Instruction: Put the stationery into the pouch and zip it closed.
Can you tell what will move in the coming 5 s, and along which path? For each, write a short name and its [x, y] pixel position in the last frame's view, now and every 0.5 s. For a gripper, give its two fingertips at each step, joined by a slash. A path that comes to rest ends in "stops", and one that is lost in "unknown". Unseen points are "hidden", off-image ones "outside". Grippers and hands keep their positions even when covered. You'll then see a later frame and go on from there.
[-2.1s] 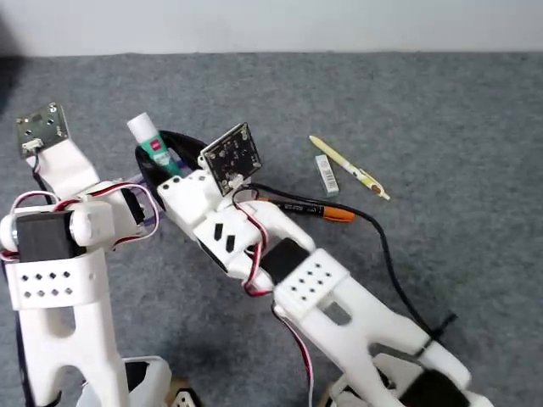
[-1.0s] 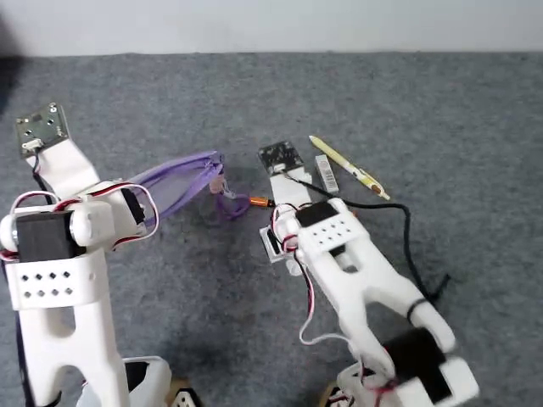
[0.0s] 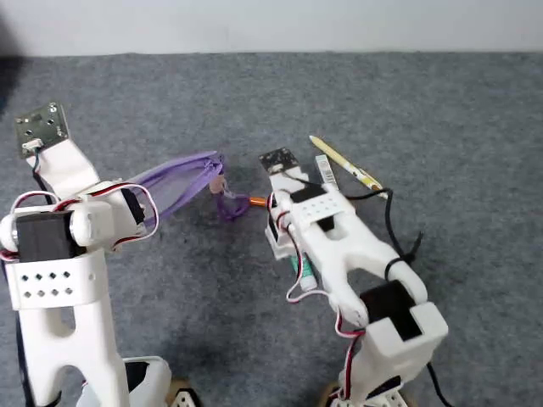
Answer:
green and white glue stick: [300, 265] [300, 241] [253, 179] [180, 134] [165, 153] [168, 160] hidden hidden hidden hidden hidden
orange and black marker: [302, 208] [302, 208] [302, 208] [302, 208] [302, 208] [302, 208] [302, 208] [302, 208] [302, 208] [296, 215] [285, 225]
right gripper: [288, 260]/[304, 253] [287, 235]/[306, 228] [237, 180]/[263, 170] [162, 132]/[192, 120] [146, 150]/[176, 134] [167, 154]/[194, 138] [245, 171]/[263, 162] [298, 197]/[319, 189] [286, 210]/[306, 194] [275, 216]/[290, 201] [272, 216]/[281, 208]

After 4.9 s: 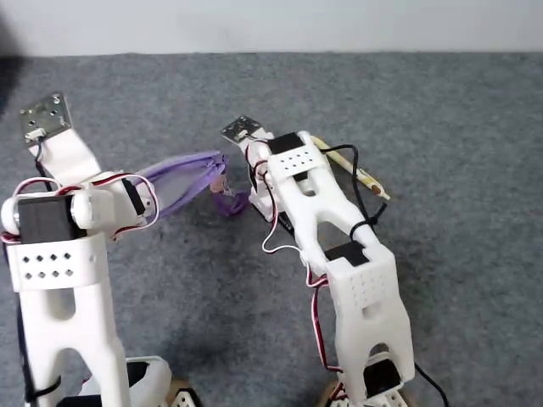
orange and black marker: [288, 225] [270, 225] [252, 226] [251, 247] [199, 167] [174, 148] [174, 177] [156, 199] stops
right gripper: [275, 215]/[284, 208] [258, 217]/[269, 210] [242, 218]/[253, 213] [234, 219]/[249, 210] [189, 148]/[207, 140] [159, 122]/[175, 114] [171, 155]/[191, 143] [211, 168]/[242, 148] [294, 156]/[329, 153] [317, 166]/[348, 161] [311, 171]/[339, 166]

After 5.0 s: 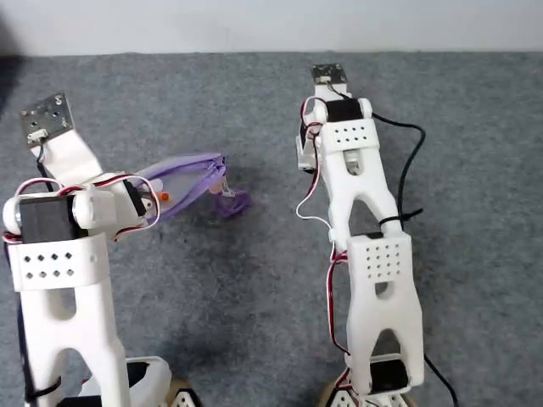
pale blue eraser in sleeve: [327, 176] [327, 170] [325, 151] [308, 187] [280, 250] [281, 246] [281, 246] [280, 246] [280, 239] [275, 234] [244, 229]
right gripper: [311, 171]/[339, 166] [318, 168]/[333, 165] [318, 148]/[333, 144] [316, 166]/[332, 161] [302, 225]/[320, 216] [282, 256]/[309, 244] [267, 247]/[296, 235] [264, 247]/[288, 238] [266, 234]/[285, 227] [262, 225]/[280, 217] [227, 225]/[252, 211]

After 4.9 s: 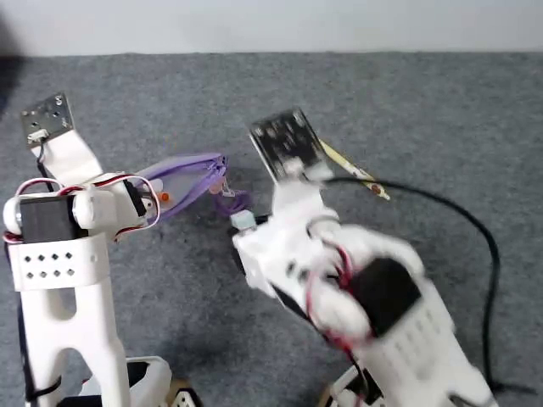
purple mesh zipper pouch: [174, 188] [174, 188] [174, 188] [176, 188] [176, 190] [176, 190] [163, 180] [152, 179] [154, 185] stops
green and white glue stick: [150, 190] [150, 190] [150, 190] [152, 190] [152, 192] [152, 192] [145, 191] [138, 191] [147, 188] stops
pale blue eraser in sleeve: [252, 239] [214, 187] [179, 165] [180, 176] [178, 191] [178, 191] [171, 177] [160, 172] [156, 181] stops
left gripper: [137, 191]/[143, 201] [136, 191]/[142, 201] [137, 191]/[143, 201] [139, 190]/[145, 200] [137, 191]/[143, 201] [136, 190]/[142, 200] [123, 184]/[129, 194] [110, 185]/[116, 196] [114, 198]/[120, 208] stops
right gripper: [235, 235]/[260, 220] [197, 185]/[224, 174] [164, 160]/[187, 148] [165, 175]/[187, 154] [248, 177]/[273, 168] [318, 177]/[346, 172] [342, 163]/[371, 161] [344, 156]/[374, 154] [335, 165]/[364, 159] [321, 166]/[345, 155] [326, 162]/[341, 155]

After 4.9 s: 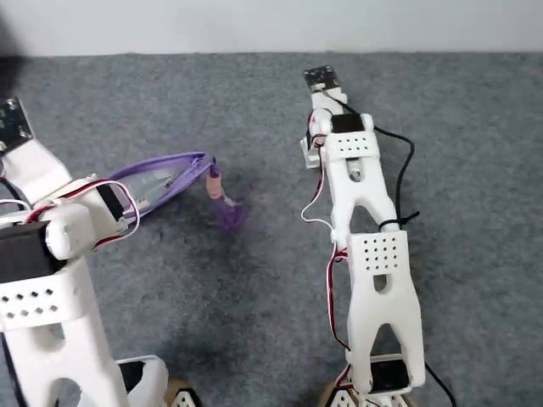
purple mesh zipper pouch: [155, 186] [155, 186] [155, 186] [155, 190] [155, 194] [155, 195] [155, 195] [157, 198] stops
pale blue eraser in sleeve: [157, 181] [157, 181] [157, 181] [157, 193] [157, 200] [157, 201] [157, 201] [157, 203] [157, 203] [160, 203] [162, 202]
yellow pen: [348, 168] [333, 169] [340, 153] [304, 193] [260, 193] [201, 136] [152, 129] [148, 148] [163, 188] [150, 206] [145, 213]
right gripper: [327, 164]/[342, 156] [326, 156]/[336, 153] [333, 133]/[344, 130] [290, 173]/[303, 167] [244, 172]/[259, 165] [191, 115]/[208, 109] [142, 114]/[158, 108] [140, 132]/[155, 127] [163, 180]/[181, 174] [147, 203]/[178, 186] [158, 210]/[189, 191]

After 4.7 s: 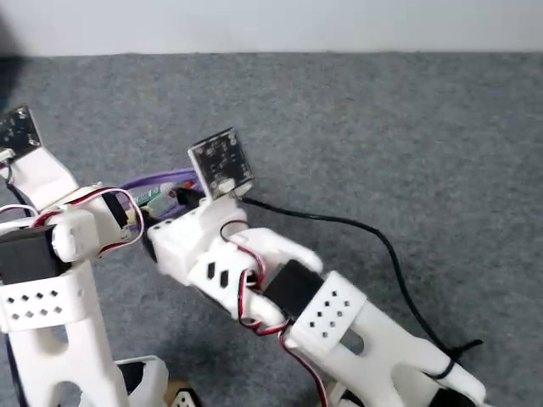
purple mesh zipper pouch: [159, 198] [160, 198] [161, 198] [161, 198] [161, 198] [161, 198] [160, 202] [186, 200] [249, 190] [291, 196] [306, 207]
green and white glue stick: [151, 197] [151, 196] [152, 196] [152, 196] [152, 196] [152, 196] [151, 198] [181, 192] [227, 181] hidden hidden
yellow pen: [144, 213] [145, 212] [146, 212] [146, 212] [146, 212] [146, 212] [144, 213] [172, 201] [216, 181] hidden hidden
left gripper: [119, 204]/[125, 215] [119, 204]/[125, 215] [119, 204]/[125, 215] [119, 204]/[125, 215] [119, 204]/[125, 215] [119, 204]/[125, 215] [118, 203]/[124, 213] [151, 182]/[157, 192] [226, 151]/[248, 164] [261, 160]/[306, 181] [242, 186]/[287, 211]
right gripper: [141, 213]/[176, 191] [169, 208]/[198, 191] [197, 203]/[219, 191] [206, 200]/[226, 191] [204, 199]/[223, 190] [202, 198]/[219, 189] [222, 216]/[239, 207] [236, 249]/[253, 239] [239, 281]/[257, 269] [262, 272]/[281, 261] [287, 244]/[307, 237]

